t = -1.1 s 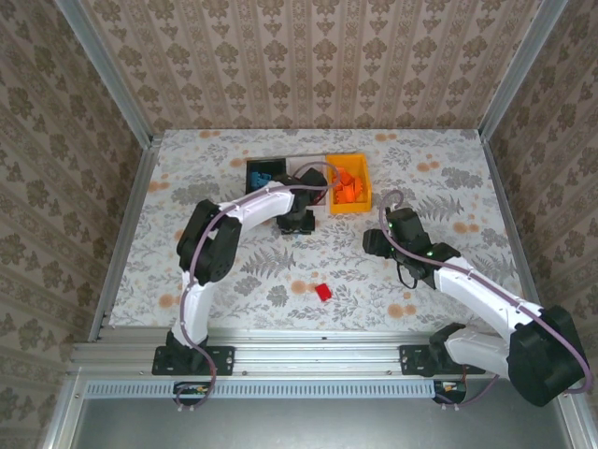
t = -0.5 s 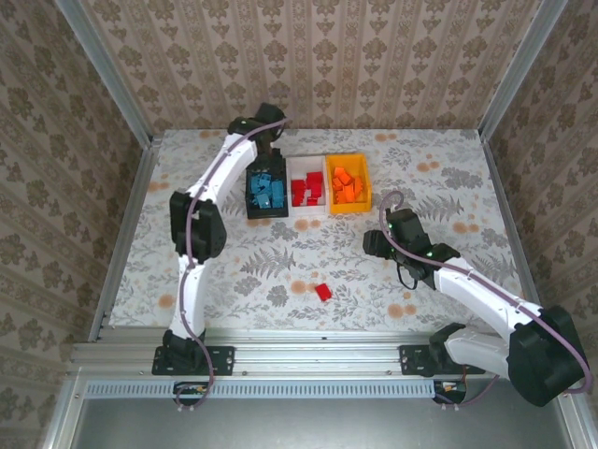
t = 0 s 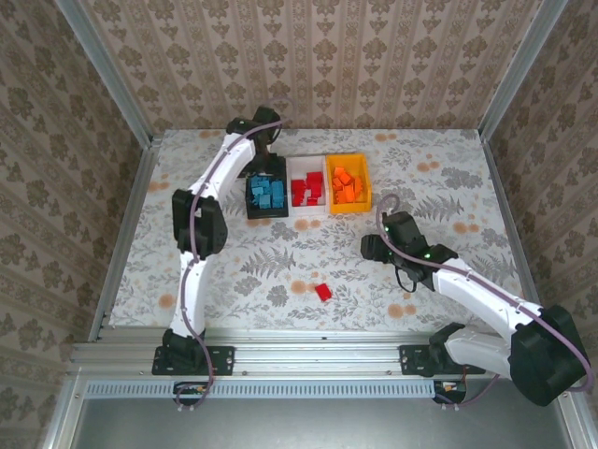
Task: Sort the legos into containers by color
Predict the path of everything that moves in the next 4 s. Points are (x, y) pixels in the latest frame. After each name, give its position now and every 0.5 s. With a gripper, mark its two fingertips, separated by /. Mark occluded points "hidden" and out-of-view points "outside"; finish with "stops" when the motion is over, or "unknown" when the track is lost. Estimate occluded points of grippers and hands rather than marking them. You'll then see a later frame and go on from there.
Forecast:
red lego brick: (323, 292) hidden hidden hidden hidden hidden (307, 193) stops
robot's left gripper: (250, 176)/(277, 177) (220, 215)/(252, 208) (221, 256)/(249, 245) (220, 270)/(246, 256) (218, 267)/(244, 253) (183, 245)/(209, 224) (168, 238)/(202, 228) (172, 221)/(204, 217) (180, 213)/(212, 211)
robot's right gripper: (366, 243)/(388, 244) (320, 293)/(342, 283) (317, 288)/(325, 284) (305, 180)/(314, 178) (299, 179)/(317, 172) (301, 198)/(338, 178) (386, 195)/(426, 191) (413, 220)/(447, 223) (400, 205)/(432, 205)

